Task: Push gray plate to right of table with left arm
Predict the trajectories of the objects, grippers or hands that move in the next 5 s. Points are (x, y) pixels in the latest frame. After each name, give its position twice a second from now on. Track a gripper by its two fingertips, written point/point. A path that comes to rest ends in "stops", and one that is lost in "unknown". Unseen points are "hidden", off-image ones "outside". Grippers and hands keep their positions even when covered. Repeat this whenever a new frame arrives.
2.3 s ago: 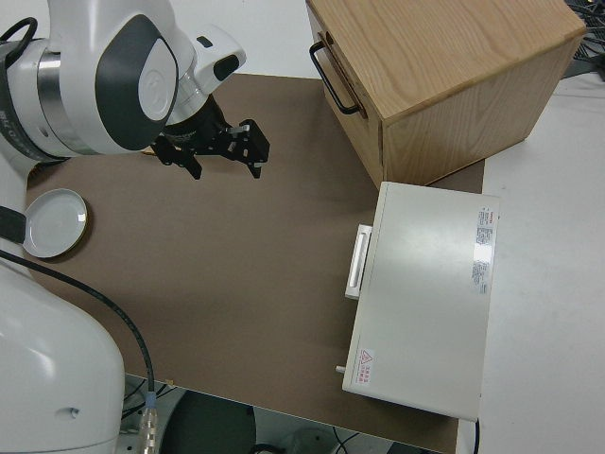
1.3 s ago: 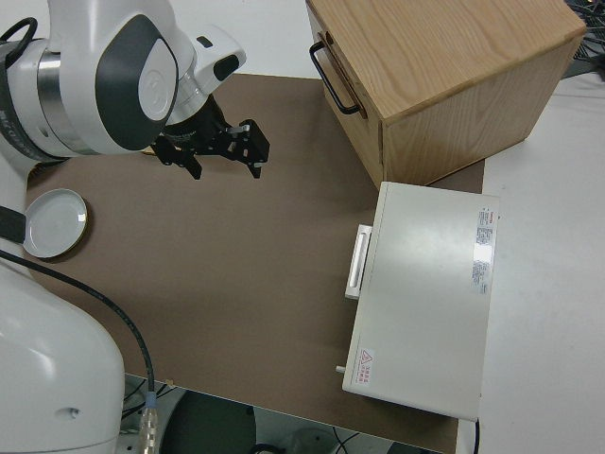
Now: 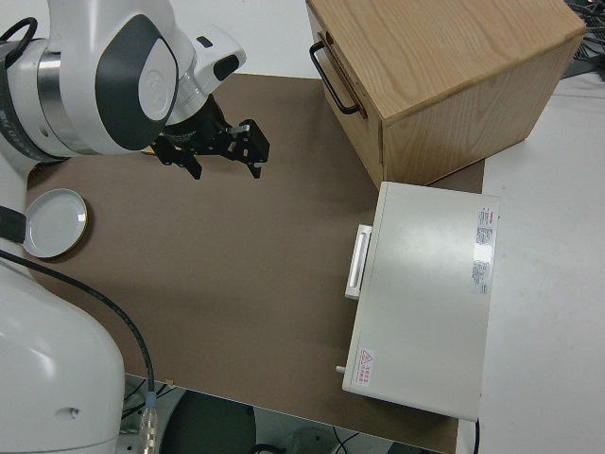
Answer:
gray plate: (54, 223) (54, 223) (54, 223) (54, 223) (54, 223) (55, 223) (56, 223) (59, 226) (67, 231) (91, 235) (114, 238)
left black gripper: outside outside (15, 220)/(0, 231) (19, 224)/(3, 235) (22, 228)/(5, 239) (25, 230)/(12, 238) (29, 231)/(19, 237) (33, 232)/(26, 236) (40, 233)/(36, 235) (62, 239)/(58, 241) (83, 244)/(80, 247)

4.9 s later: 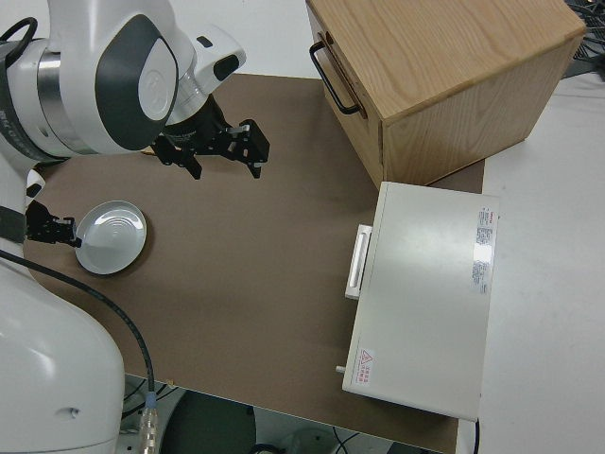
gray plate: (111, 237) (132, 243) (154, 248) (175, 254) (192, 259) (195, 262) (199, 265) stops
left black gripper: (80, 243)/(78, 246) (102, 251)/(99, 254) (124, 259)/(121, 263) (144, 266)/(140, 270) (159, 272)/(153, 276) (165, 276)/(150, 283) (171, 281)/(147, 290) (141, 265)/(109, 273) (104, 245)/(67, 252) (68, 225)/(24, 231) (45, 217)/(3, 222)

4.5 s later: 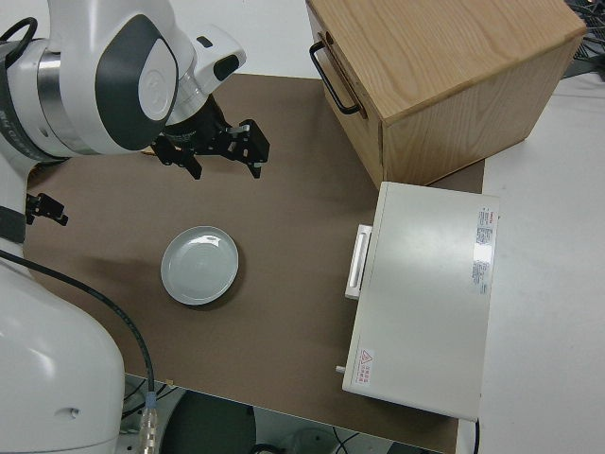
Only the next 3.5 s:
left black gripper: (65, 224)/(21, 230) (43, 216)/(1, 222) (24, 210)/(0, 216) outside outside outside outside outside

